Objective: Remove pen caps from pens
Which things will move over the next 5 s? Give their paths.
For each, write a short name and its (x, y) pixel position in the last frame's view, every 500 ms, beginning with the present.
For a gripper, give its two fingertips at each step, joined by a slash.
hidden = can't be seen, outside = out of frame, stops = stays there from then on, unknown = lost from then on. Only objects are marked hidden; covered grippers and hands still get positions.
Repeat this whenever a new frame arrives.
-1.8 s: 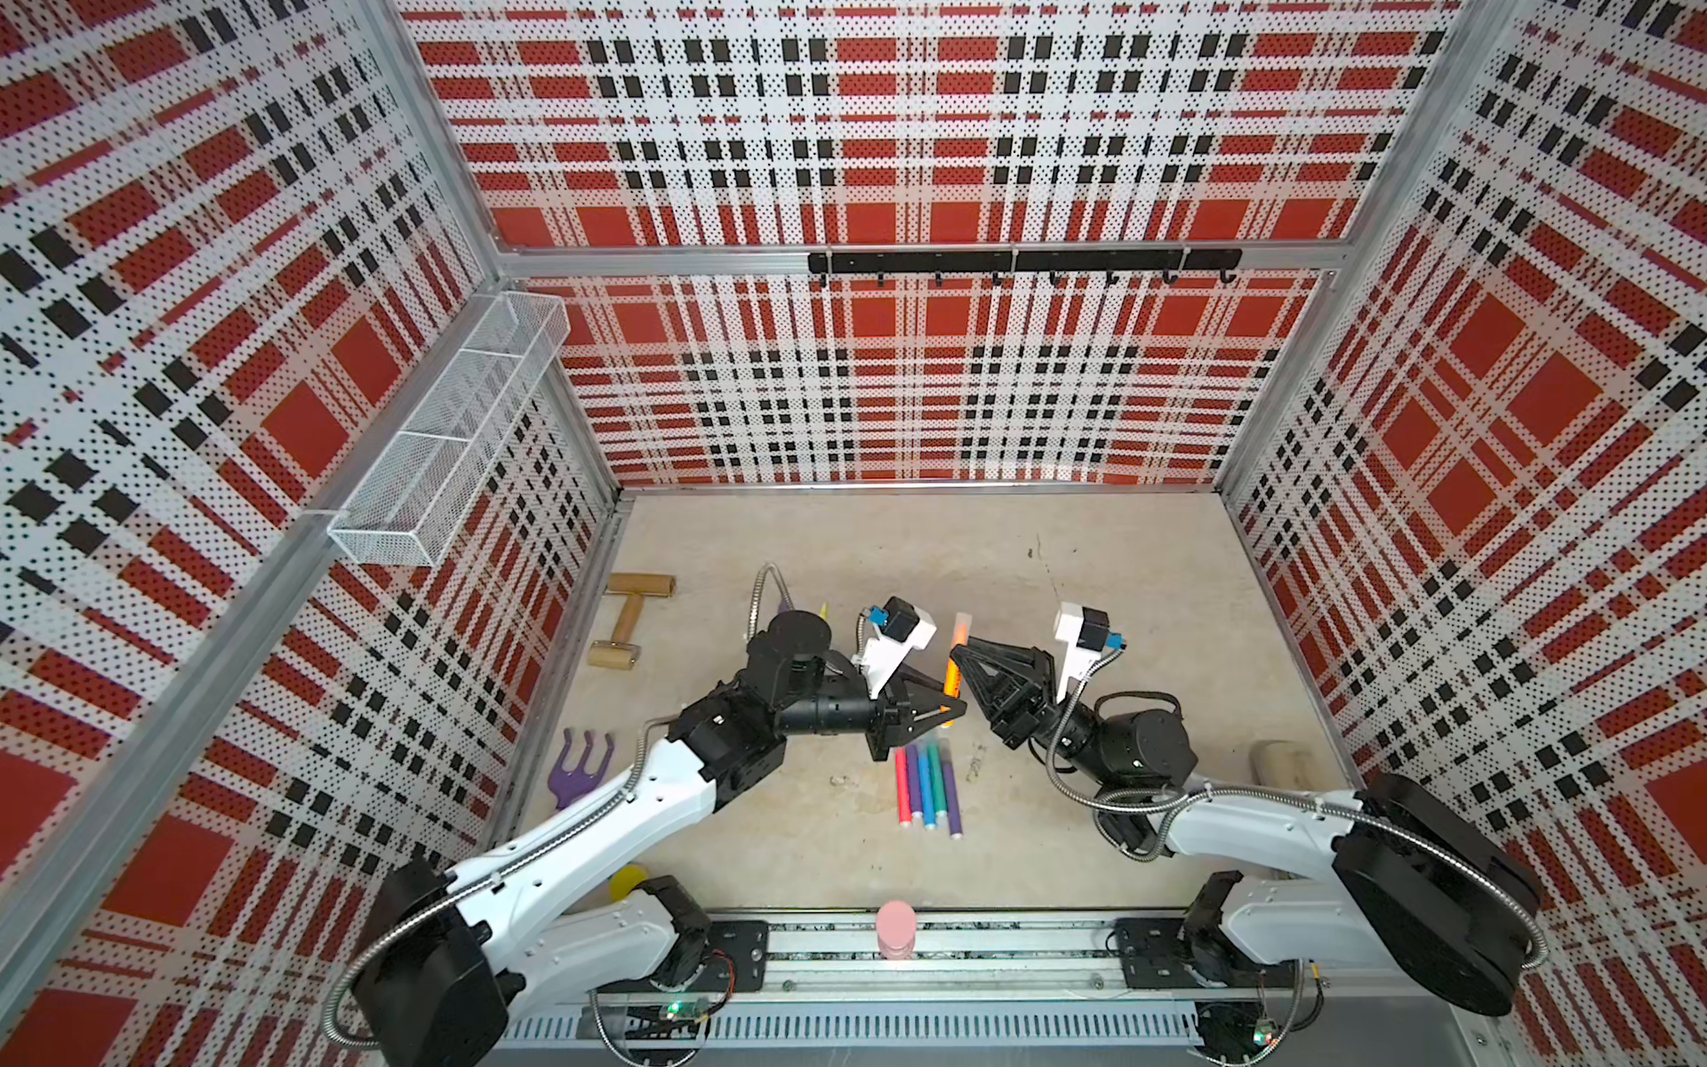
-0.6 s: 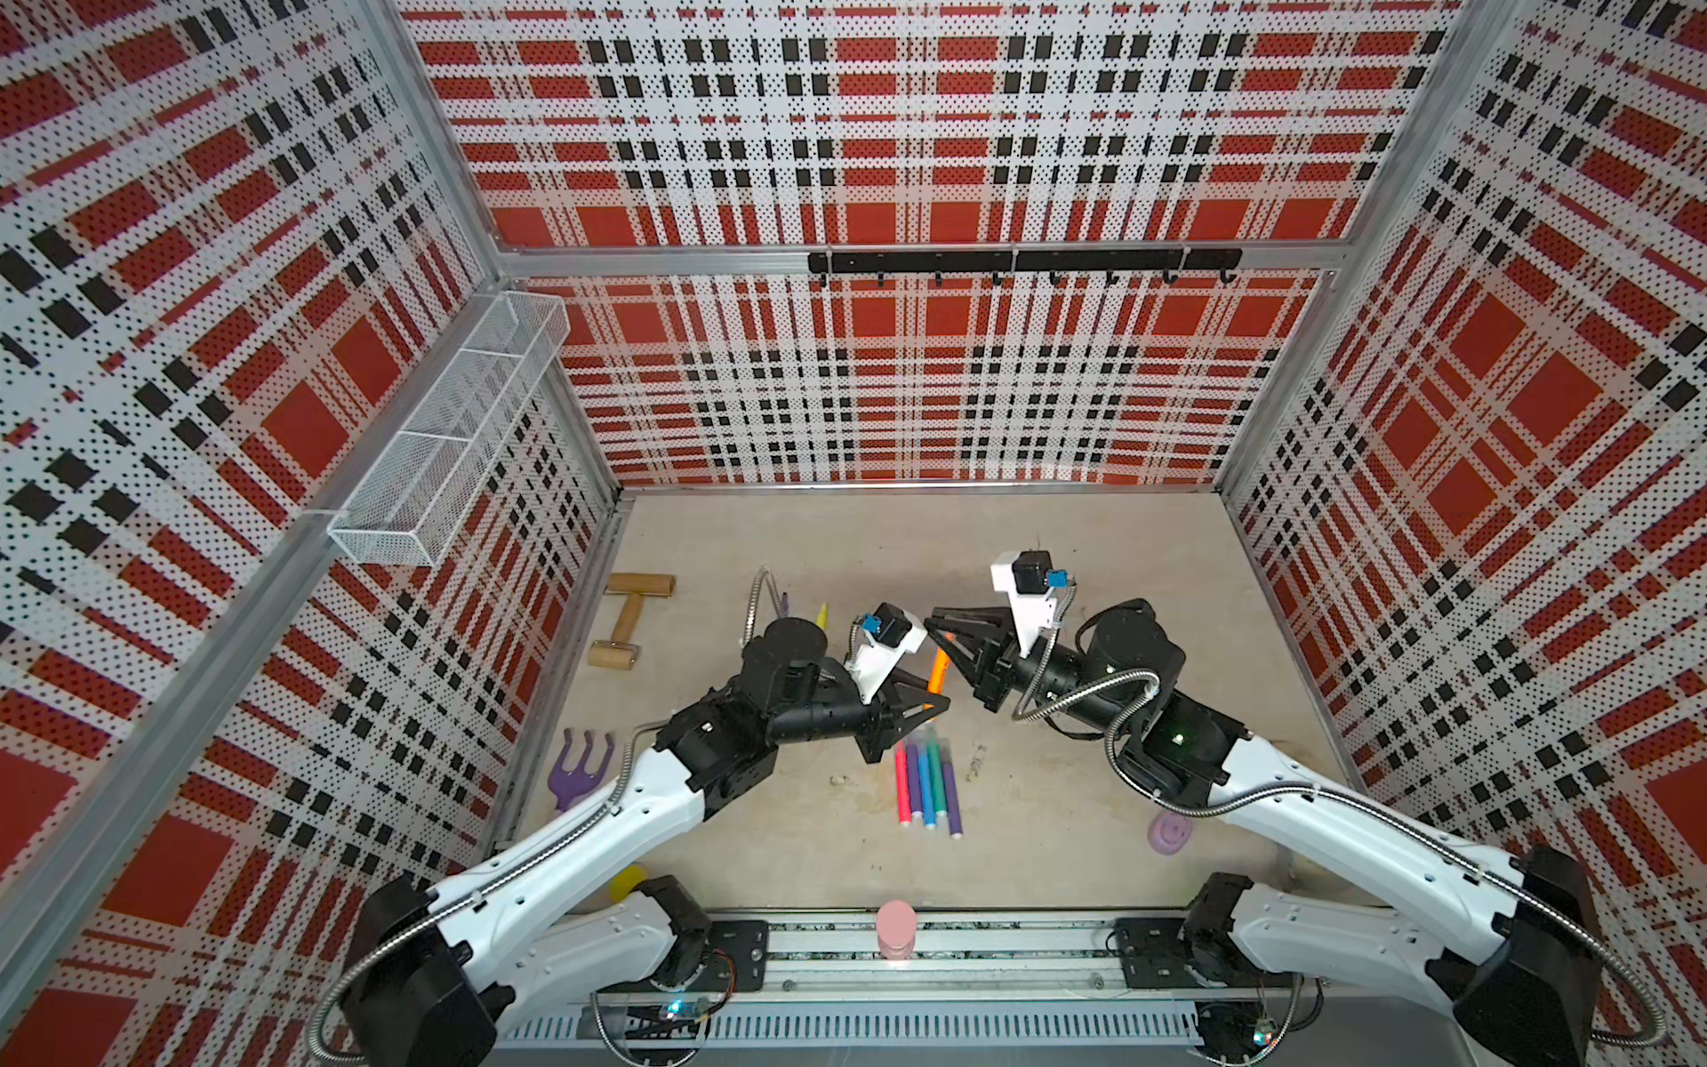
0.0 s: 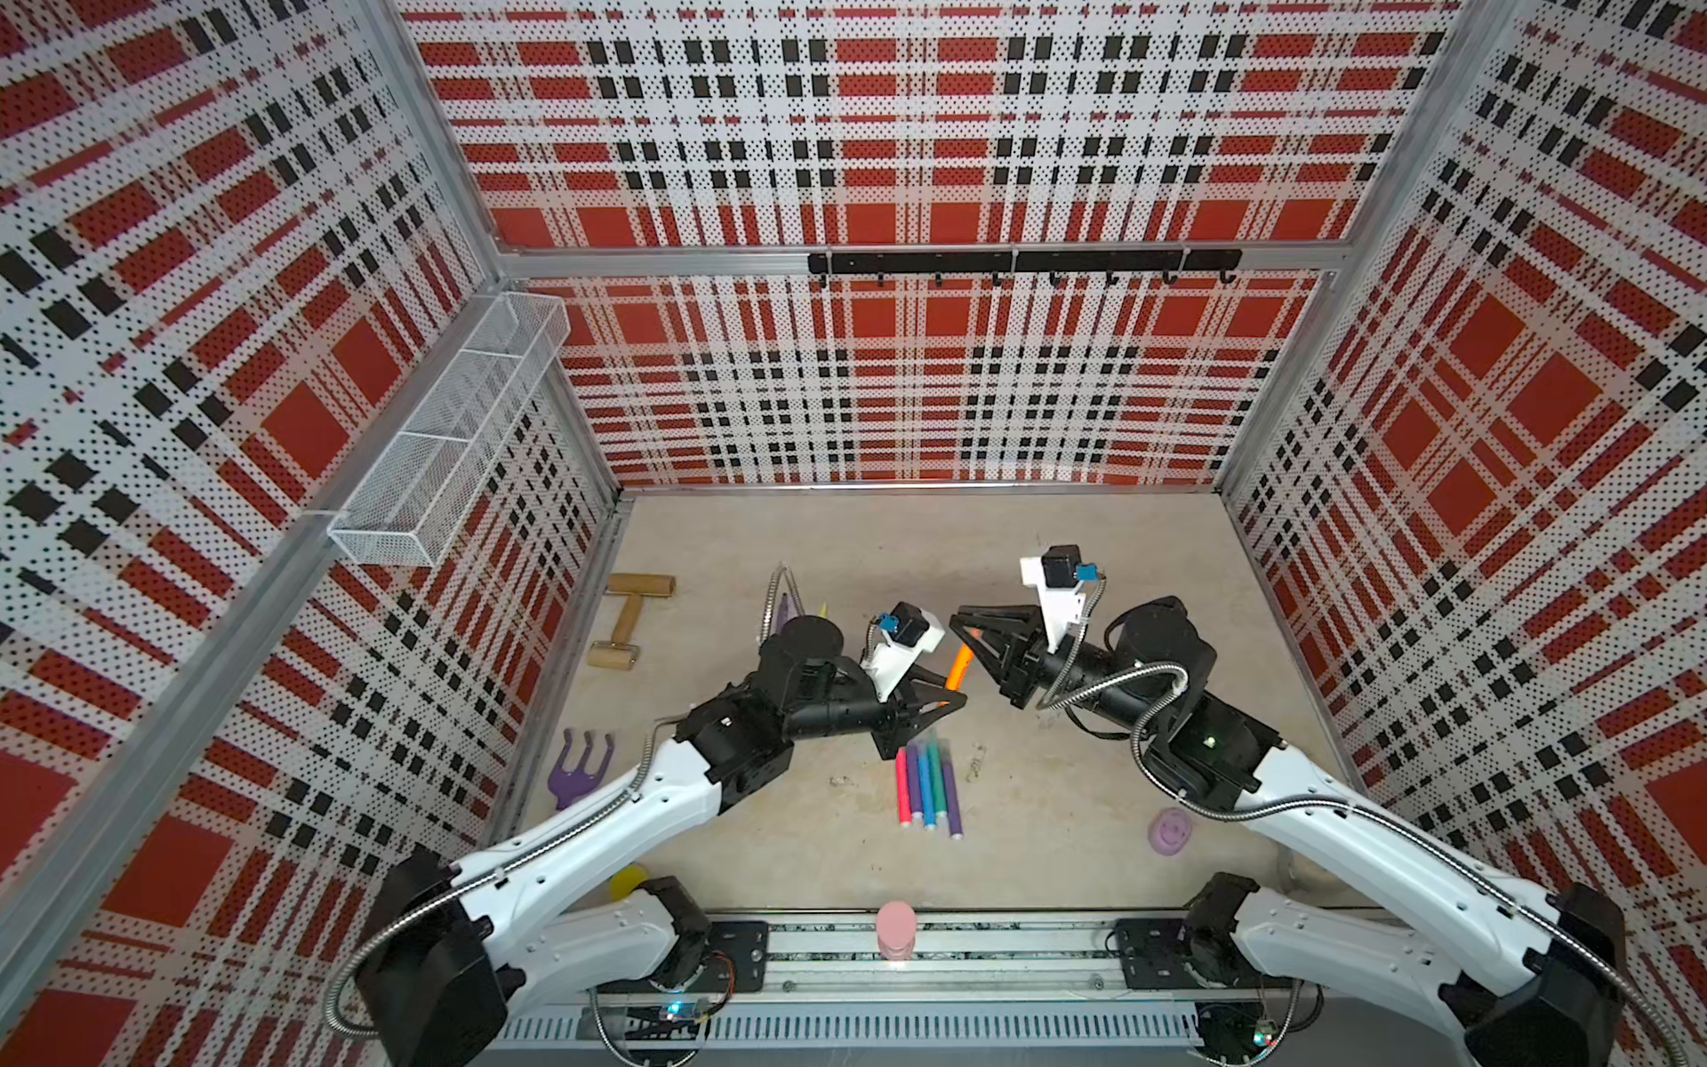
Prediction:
orange pen: (957, 670) (971, 691) (984, 712) (998, 734) (944, 670) (899, 635) (891, 635) (888, 632) (886, 635) (856, 611) (841, 626)
robot's left gripper: (955, 688)/(960, 697) (986, 697)/(991, 706) (998, 693)/(1003, 702) (982, 766)/(987, 774) (935, 703)/(942, 709) (893, 669)/(902, 673) (886, 666)/(895, 670) (884, 664)/(893, 669) (882, 666)/(890, 670) (853, 643)/(862, 645) (845, 639)/(855, 640)
robot's right gripper: (955, 616)/(961, 610) (990, 610)/(997, 605) (1002, 598)/(1011, 592) (1165, 491)/(1174, 488) (1108, 504)/(1119, 504) (1097, 625)/(1106, 624) (1094, 634)/(1103, 633) (1091, 639)/(1100, 638) (1084, 643)/(1099, 641) (1077, 633)/(1100, 630) (1057, 593)/(1094, 586)

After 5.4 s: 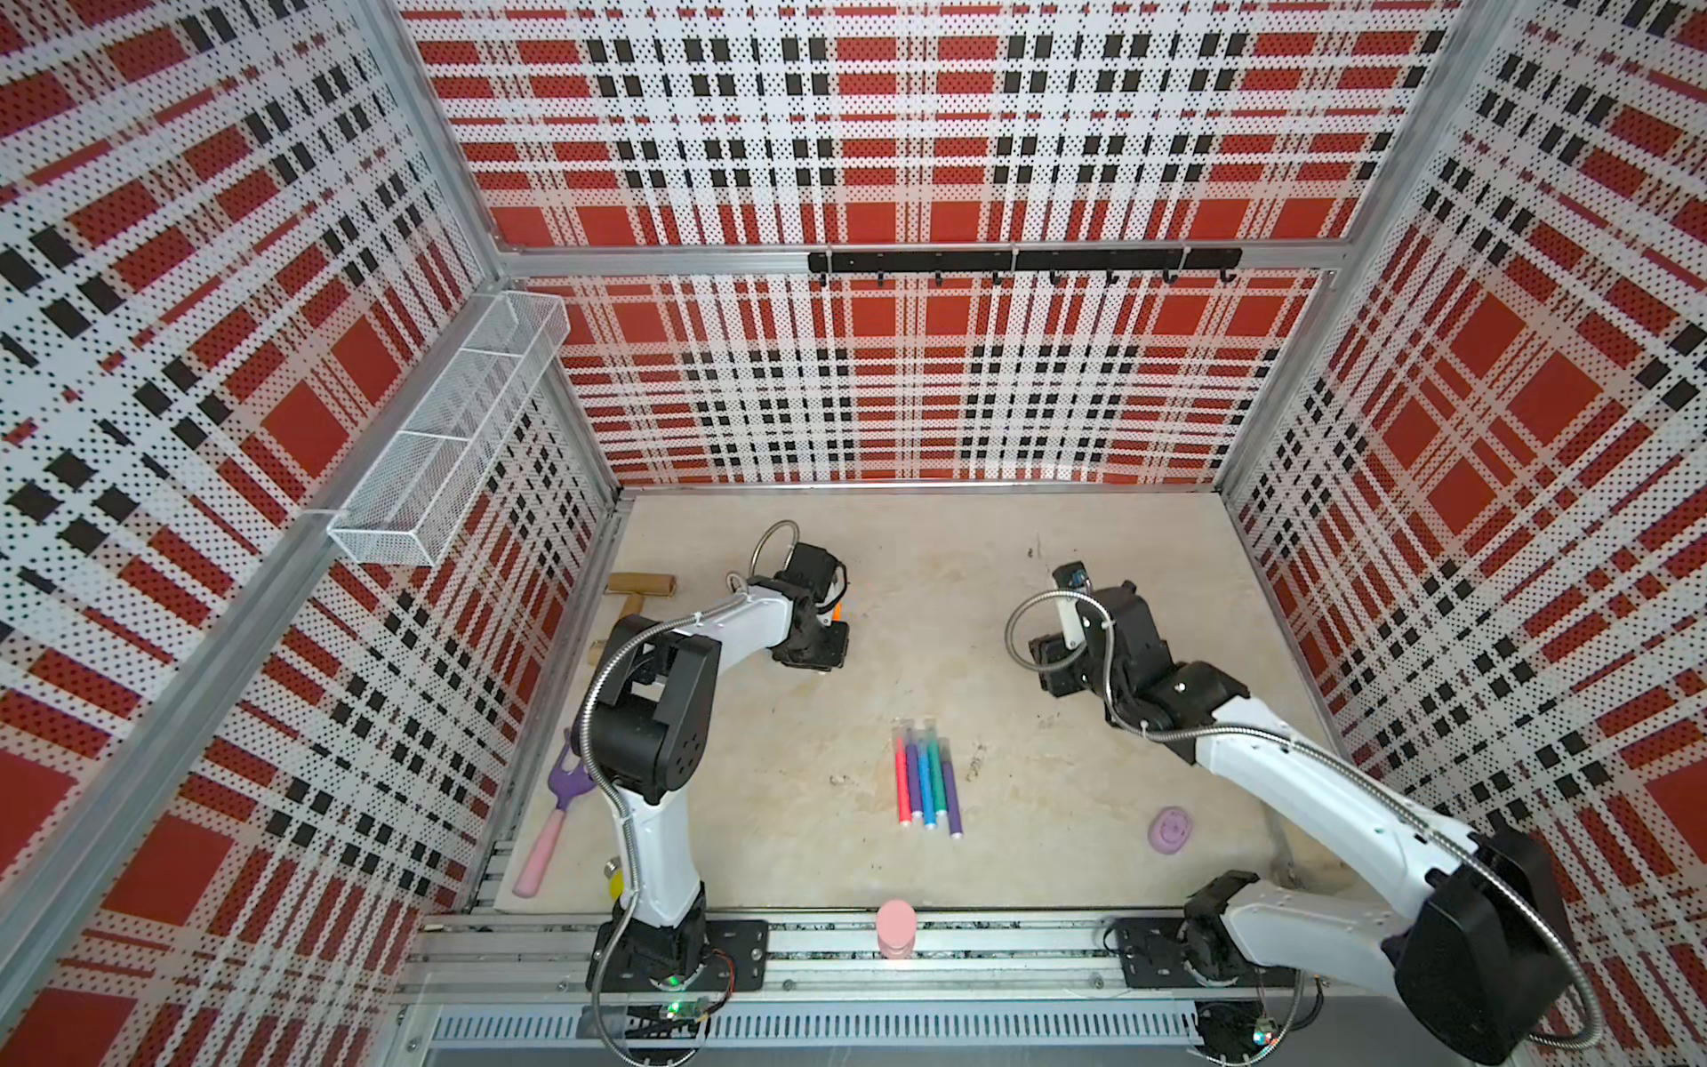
purple pen: (950, 792) (950, 792) (950, 792) (951, 792) (954, 792) (960, 792) (963, 792) (970, 780) (988, 749) (970, 703) (935, 658)
translucent purple pen cap: (944, 752) (944, 752) (944, 752) (944, 752) hidden hidden (963, 752) (963, 752) hidden hidden (927, 605)
robot's left gripper: (824, 660)/(833, 660) (808, 656)/(831, 658) (810, 618)/(840, 619) (806, 588)/(840, 590) (802, 588)/(838, 590) (803, 589)/(840, 591) (802, 589)/(841, 591) (801, 589)/(842, 591) (808, 589)/(851, 594) (869, 639)/(899, 671) (908, 666)/(929, 715)
robot's right gripper: (1030, 647)/(1068, 637) (979, 726)/(1016, 710) (946, 753)/(980, 736) (934, 754)/(958, 743) (941, 750)/(956, 744) (951, 757)/(969, 750) (963, 759)/(981, 752) (962, 768)/(975, 764) (970, 757)/(979, 754) (952, 635)/(959, 629) (923, 621)/(928, 614)

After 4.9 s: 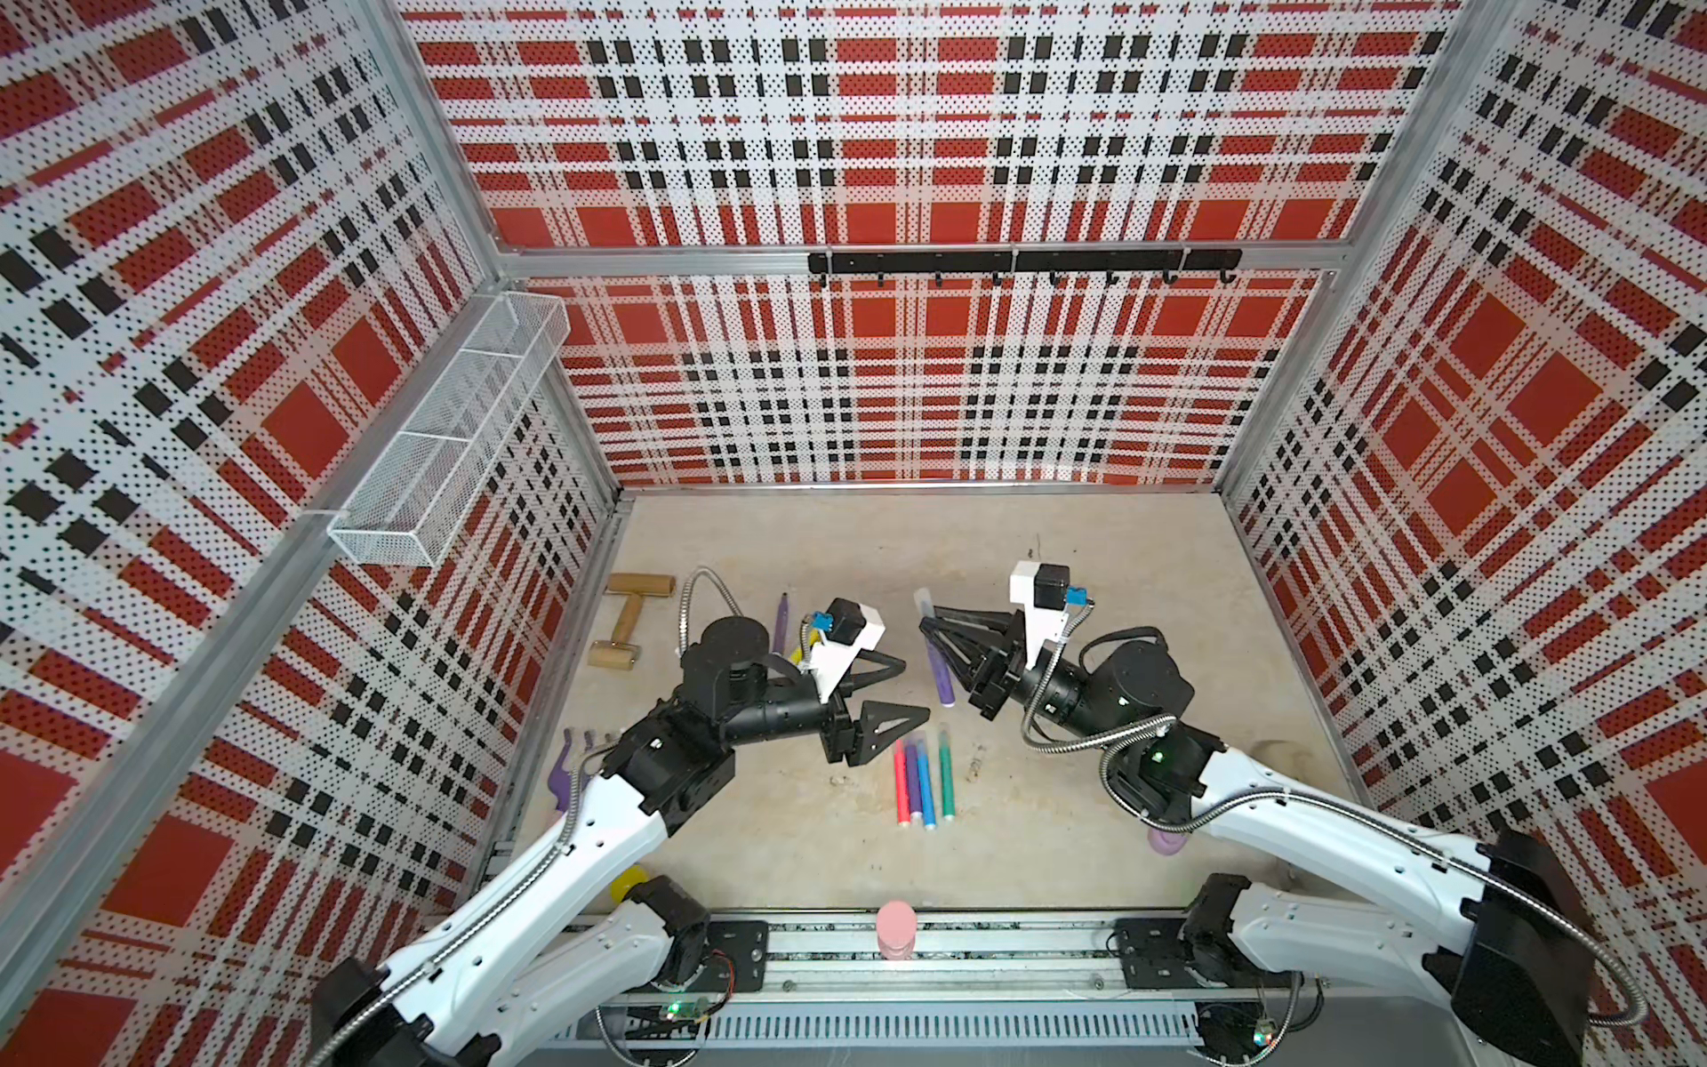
translucent purple pen cap: (926, 606) (931, 603) (929, 600) (929, 601) (926, 605) (926, 611) (925, 612) (924, 613) (928, 614) (952, 614) (975, 613)
robot's left gripper: (905, 666)/(927, 714) (921, 665)/(941, 710) (921, 657)/(940, 696) (923, 658)/(935, 682) (926, 667)/(932, 678) (916, 669)/(922, 679) (913, 672)/(920, 683) (914, 672)/(921, 683) (915, 672)/(921, 683) (928, 665)/(935, 675) (948, 666)/(955, 678)
robot's right gripper: (923, 622)/(928, 614) (928, 620)/(931, 614) (925, 618)/(926, 612) (924, 619)/(925, 613) (922, 621)/(923, 615) (919, 607)/(937, 585) (904, 624)/(916, 611) (911, 622)/(929, 602) (914, 617)/(918, 613) (953, 610)/(958, 604) (973, 609)/(978, 603)

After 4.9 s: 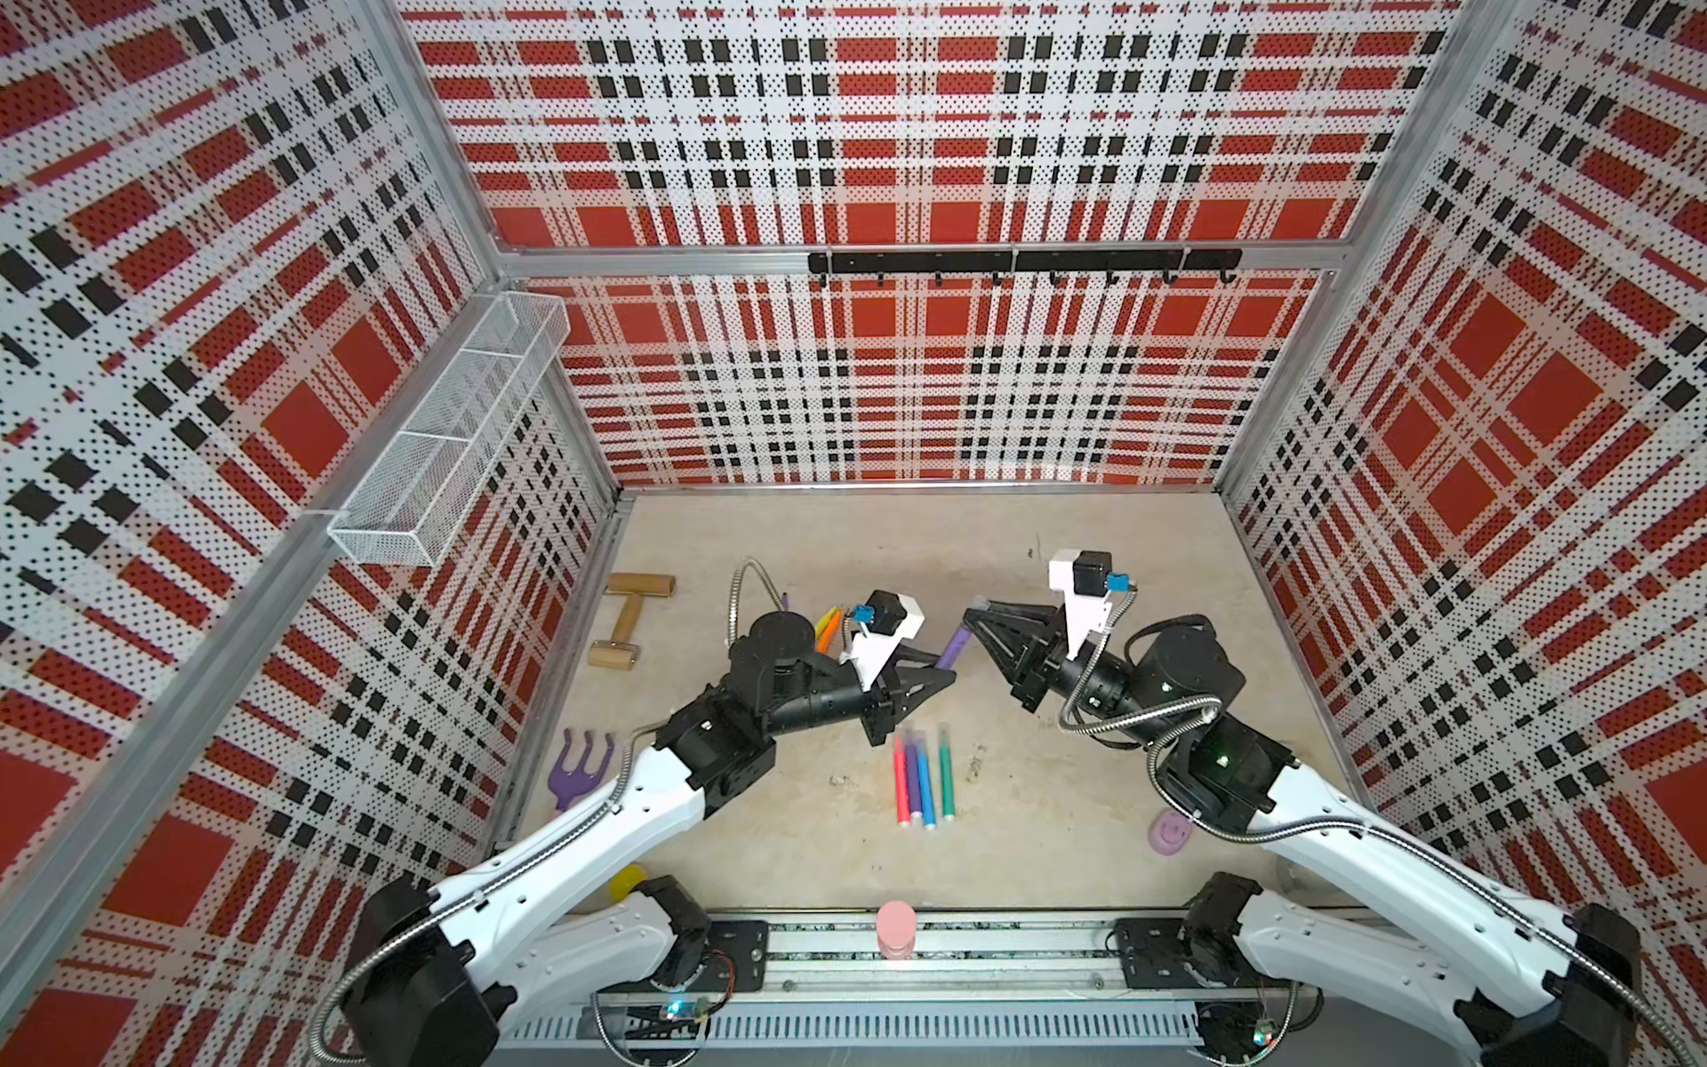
purple pen: (950, 651) (965, 647) (976, 638) (986, 628) (998, 618) (1014, 615) (1034, 643) (1046, 668) (1036, 666) (994, 648) (978, 674)
translucent purple pen cap: (974, 614) (982, 609) (997, 601) (1005, 589) (1013, 578) (1026, 574) (1037, 601) hidden hidden (1004, 606) (989, 635)
robot's left gripper: (944, 665)/(951, 676) (962, 671)/(968, 682) (969, 661)/(975, 672) (982, 654)/(987, 665) (995, 649)/(1001, 660) (1012, 649)/(1018, 660) (1034, 679)/(1041, 689) (1049, 717)/(1056, 724) (1044, 708)/(1051, 714) (988, 678)/(996, 685) (980, 718)/(989, 726)
robot's right gripper: (971, 608)/(976, 603) (981, 606)/(986, 599) (996, 591)/(1000, 586) (1003, 581)/(1008, 575) (1011, 571)/(1017, 564) (1021, 566)/(1027, 560) (1032, 592)/(1040, 586) (1028, 631)/(1035, 625) (1025, 617)/(1033, 611) (1002, 594)/(1009, 589) (990, 577)/(1007, 564)

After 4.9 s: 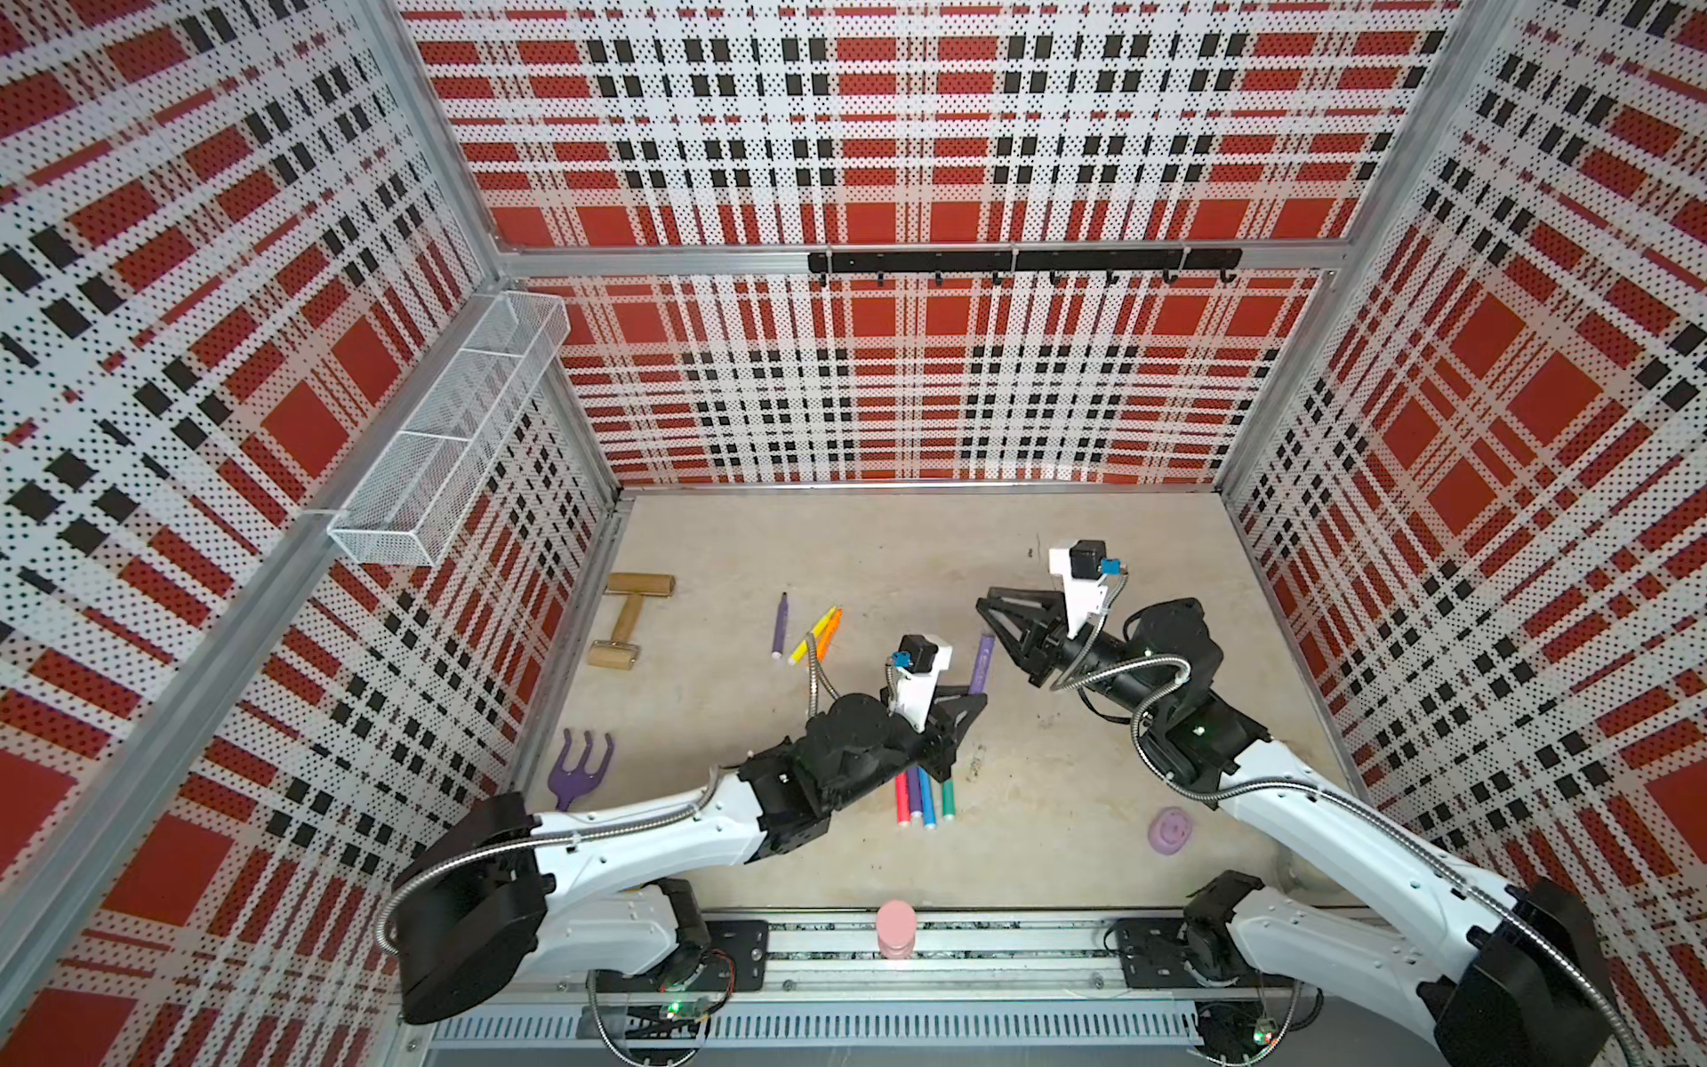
purple pen: (979, 667) (974, 704) (936, 675) (934, 678) (939, 689) (942, 688) (941, 681) (939, 678) (923, 688) (908, 698) (884, 685)
translucent purple pen cap: (990, 627) (987, 670) (952, 635) (952, 638) (958, 651) (959, 652) (957, 645) (957, 638) hidden hidden hidden
robot's left gripper: (976, 696)/(986, 702) (957, 728)/(966, 736) (921, 701)/(931, 710) (919, 703)/(929, 712) (928, 714)/(938, 723) (926, 711)/(936, 720) (924, 700)/(935, 709) (926, 700)/(936, 708) (930, 728)/(939, 735) (906, 791)/(915, 797) (859, 699)/(870, 706)
robot's right gripper: (980, 601)/(991, 592) (1007, 569)/(1042, 542) (974, 644)/(994, 621) (962, 650)/(974, 625) (950, 644)/(957, 630) (948, 642)/(956, 627) (949, 642)/(954, 630) (950, 633)/(953, 629) (970, 584)/(973, 581) (1037, 492)/(1042, 488) (1082, 612)/(1092, 612)

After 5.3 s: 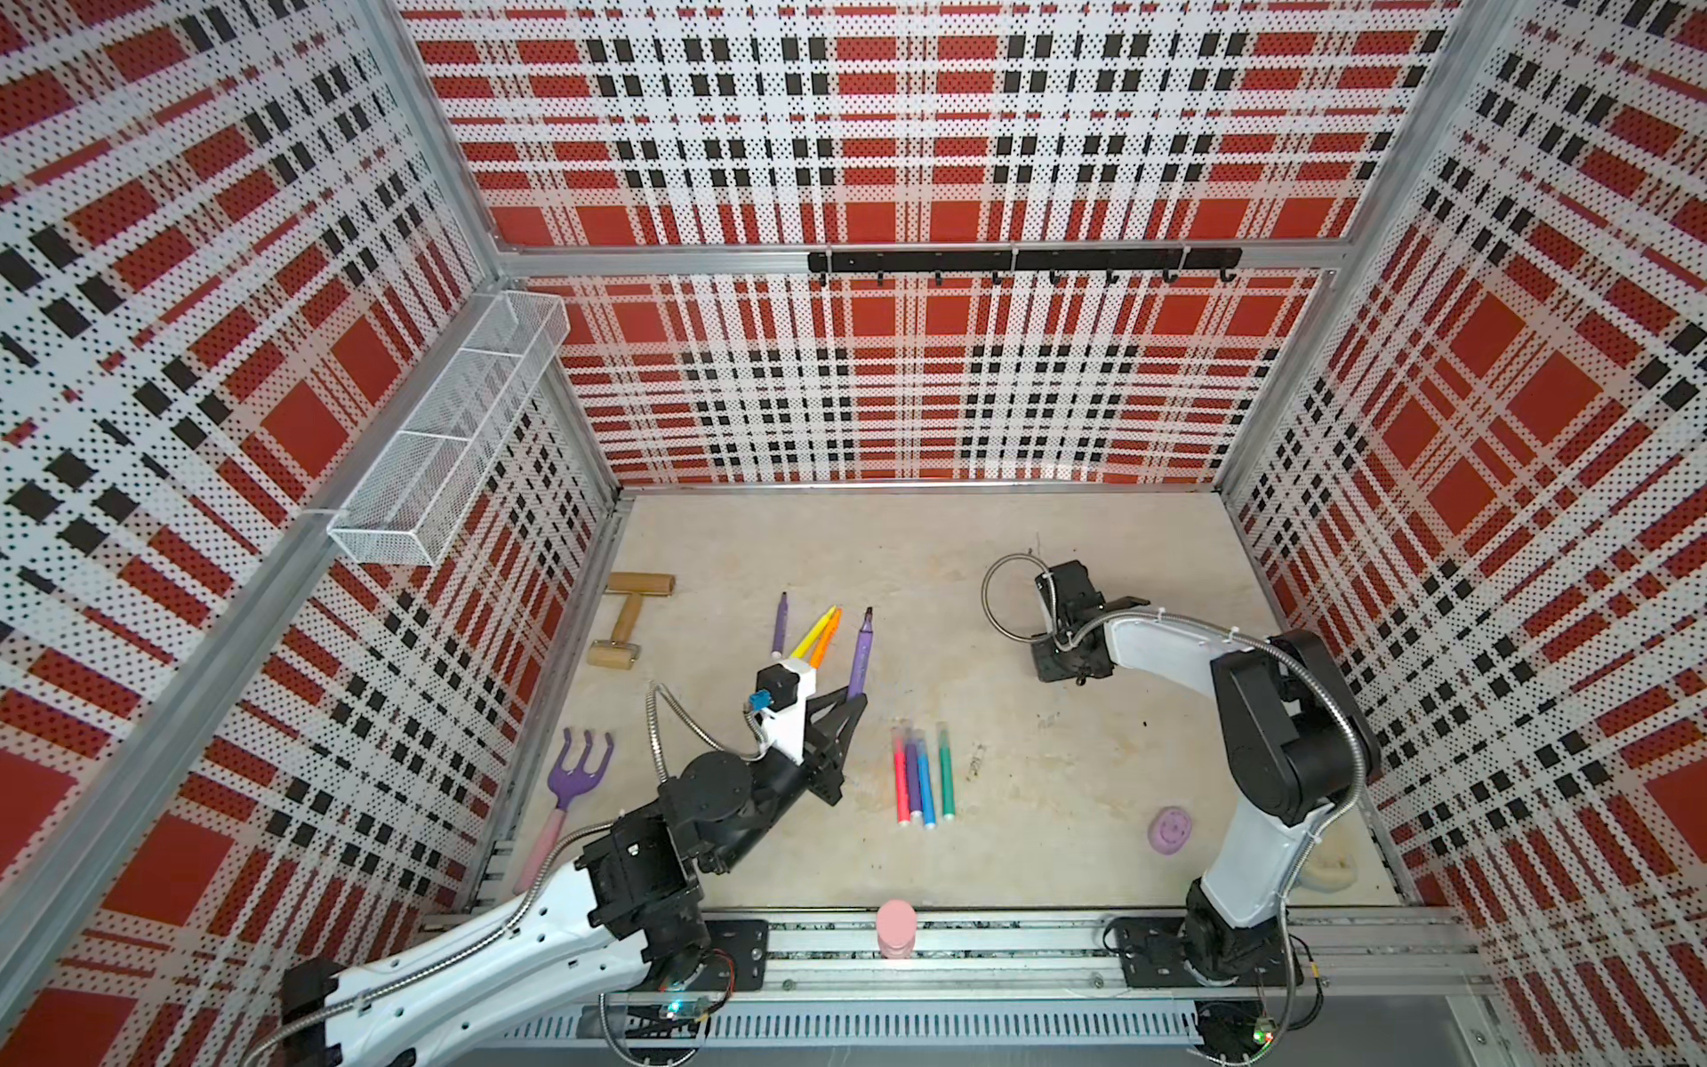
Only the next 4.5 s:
green pen: (947, 771) (947, 771) (947, 771) (947, 771) (947, 771) (947, 771) (947, 770) (952, 768) (963, 751) (961, 682)
robot's left gripper: (854, 692)/(865, 699) (856, 697)/(866, 703) (827, 658)/(838, 661) (831, 670)/(841, 672) (855, 670)/(865, 673) (834, 677)/(857, 683) (825, 643)/(856, 649) (814, 618)/(851, 626) (827, 636)/(866, 647) (845, 700)/(879, 725)
robot's right gripper: (1051, 666)/(1060, 664) (1044, 656)/(1057, 653) (1038, 653)/(1068, 647) (1037, 618)/(1080, 608) (1017, 695)/(1060, 683) (962, 723)/(1000, 708) (942, 750)/(977, 736) (934, 743)/(956, 736) (948, 736)/(956, 733) (941, 624)/(949, 620)

